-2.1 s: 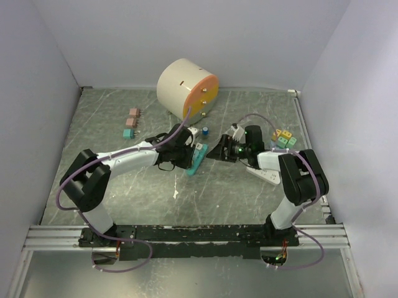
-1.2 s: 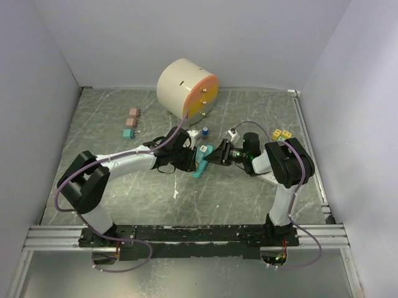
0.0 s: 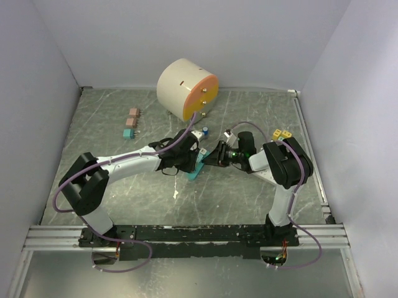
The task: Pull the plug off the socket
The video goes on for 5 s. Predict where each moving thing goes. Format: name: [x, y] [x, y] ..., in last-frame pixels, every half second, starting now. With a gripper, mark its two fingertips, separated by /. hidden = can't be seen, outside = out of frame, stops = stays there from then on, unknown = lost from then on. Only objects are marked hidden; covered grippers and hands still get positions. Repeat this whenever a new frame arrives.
yellow plug: hidden hidden [188, 167] [192, 166] [192, 159] [177, 146] [127, 151] [127, 150] [128, 151] hidden [128, 151]
robot's left gripper: [190, 167]/[195, 169] [187, 165]/[191, 167] [190, 165]/[195, 166] [195, 165]/[199, 165] [194, 165]/[198, 165] [168, 145]/[173, 145] [127, 153]/[130, 150] [125, 155]/[132, 145] [118, 151]/[129, 139] [155, 164]/[168, 158] [191, 167]/[207, 170]
robot's right gripper: [204, 161]/[206, 162] [202, 158]/[203, 159] [203, 160]/[207, 162] [199, 167]/[202, 171] [199, 166]/[201, 167] [200, 166]/[203, 167] stops

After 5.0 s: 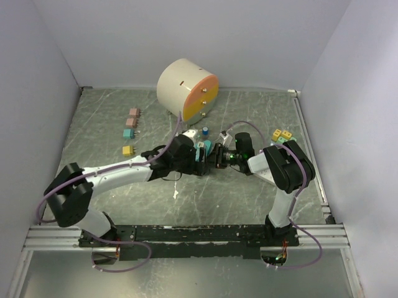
teal plug: [197, 154] hidden hidden hidden hidden hidden hidden hidden [138, 157] [131, 167] [129, 167]
robot's left gripper: [191, 166]/[207, 169] [191, 157]/[204, 158] [196, 158]/[202, 160] [197, 162]/[202, 163] [196, 163]/[201, 164] [197, 164]/[202, 165] [193, 162]/[198, 163] [173, 147]/[178, 147] [137, 166]/[141, 163] [131, 172]/[136, 165] [121, 167]/[132, 155]
robot's right gripper: [201, 164]/[203, 165] [201, 164]/[203, 165] [202, 165]/[204, 166] [208, 163]/[212, 165] [208, 158]/[212, 161] [204, 156]/[206, 157] stops

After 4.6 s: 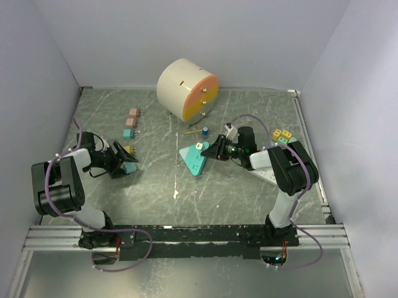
white plug: [199, 147] [199, 147] [199, 147] hidden hidden hidden hidden hidden [162, 150] [141, 169] [130, 179]
robot's left gripper: [129, 173]/[137, 161] [118, 163]/[130, 151] [155, 159]/[170, 154] [190, 151]/[207, 154] [194, 146]/[206, 150] [200, 146]/[204, 147] [199, 146]/[204, 148] [202, 142]/[207, 144] [173, 147]/[178, 147] [139, 170]/[143, 167] [130, 183]/[134, 179]

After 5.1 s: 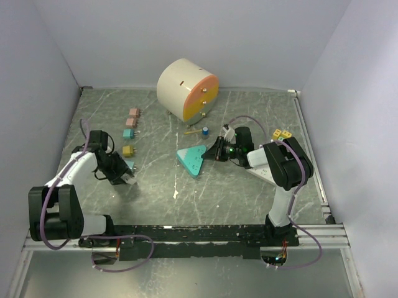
teal triangular power strip: [192, 160] [190, 160] [186, 161] [171, 164] stops
round light blue socket: hidden [281, 145] [281, 145] [281, 145] hidden [275, 143] [257, 138] [215, 147] [200, 166] stops
yellow plug: [277, 134] [277, 134] [277, 134] [277, 134] hidden [270, 133] [250, 131] [207, 143] [193, 165] hidden hidden
yellow plug: [286, 135] [286, 135] [286, 135] [286, 135] hidden [279, 133] [258, 128] [212, 136] [196, 155] stops
green plug: [282, 142] [282, 142] [282, 142] [282, 142] hidden [275, 141] [258, 136] [216, 146] [202, 165] stops
green plug: hidden [291, 143] [291, 143] [291, 143] hidden [284, 140] [265, 133] [224, 137] hidden hidden hidden
white triangular power strip: [266, 169] [266, 169] [266, 169] [266, 169] [266, 169] [264, 169] [261, 168] [245, 174] [244, 182] stops
robot's left gripper: [126, 182]/[133, 175] [119, 173]/[133, 159] [141, 134]/[156, 128] [133, 128]/[151, 126] [141, 130]/[159, 131] [145, 133]/[163, 135] [147, 135]/[164, 136] [149, 137]/[166, 138] [182, 161]/[197, 166] [186, 158]/[199, 167] [190, 162]/[199, 171]
robot's right gripper: [203, 156]/[204, 157] [202, 156]/[203, 157] [197, 161]/[202, 161] [180, 160]/[187, 160] [257, 120]/[274, 130] [295, 135]/[307, 151] [259, 129]/[270, 137] [208, 141]/[220, 142] [197, 158]/[209, 157] [200, 160]/[210, 158] [200, 161]/[210, 161]

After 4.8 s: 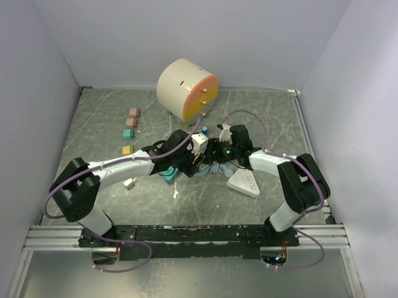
round light blue socket: [200, 167] [200, 170] [201, 170] [205, 170] [208, 167] [206, 164] [210, 158] [209, 156] stops
yellow plug: hidden hidden hidden [203, 170] [202, 168] [201, 165] [201, 161] [173, 144] [129, 135] [108, 138] [108, 143]
yellow plug: [197, 158] hidden hidden hidden hidden hidden [208, 151] [206, 152] stops
green plug: [203, 166] [204, 167] [204, 167] [209, 164] [211, 160] [208, 158] [215, 153] stops
green plug: hidden hidden [206, 158] [208, 156] [207, 153] [204, 150] [210, 146] [209, 144] stops
robot's left gripper: [188, 161]/[198, 171] [191, 165]/[200, 174] [193, 167]/[199, 173] [198, 169]/[206, 171] [201, 168]/[207, 167] [199, 166]/[206, 165] [196, 165]/[204, 165] [177, 146]/[184, 145] [109, 134]/[115, 128] [107, 144]/[116, 131] [100, 140]/[110, 126]
robot's right gripper: [199, 160]/[210, 159] [205, 157]/[215, 158] [206, 163]/[215, 163] [208, 172]/[217, 175] [210, 167]/[215, 172] [211, 167]/[214, 168] [216, 164]/[219, 166] [218, 161]/[220, 162] stops

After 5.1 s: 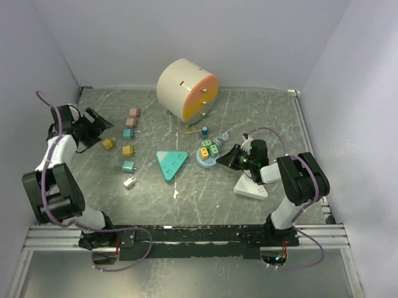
yellow plug: [204, 153] [203, 153] hidden hidden hidden hidden hidden [185, 138] [134, 125] [113, 129] [113, 126]
robot's left gripper: [103, 139]/[114, 126] [176, 152]/[192, 156] [201, 147]/[214, 159] [202, 154]/[208, 160] [203, 157]/[210, 161] [204, 159]/[211, 163] [199, 163]/[206, 167] [189, 138]/[196, 141] [121, 128]/[128, 124] [112, 126]/[115, 119] [113, 131]/[116, 124]
robot's right gripper: [218, 161]/[219, 161] [218, 160]/[218, 161] [218, 160]/[218, 161] [217, 161]/[218, 161] [213, 164]/[218, 167] [214, 164]/[216, 166] [212, 168]/[214, 169] [216, 163]/[218, 165] stops

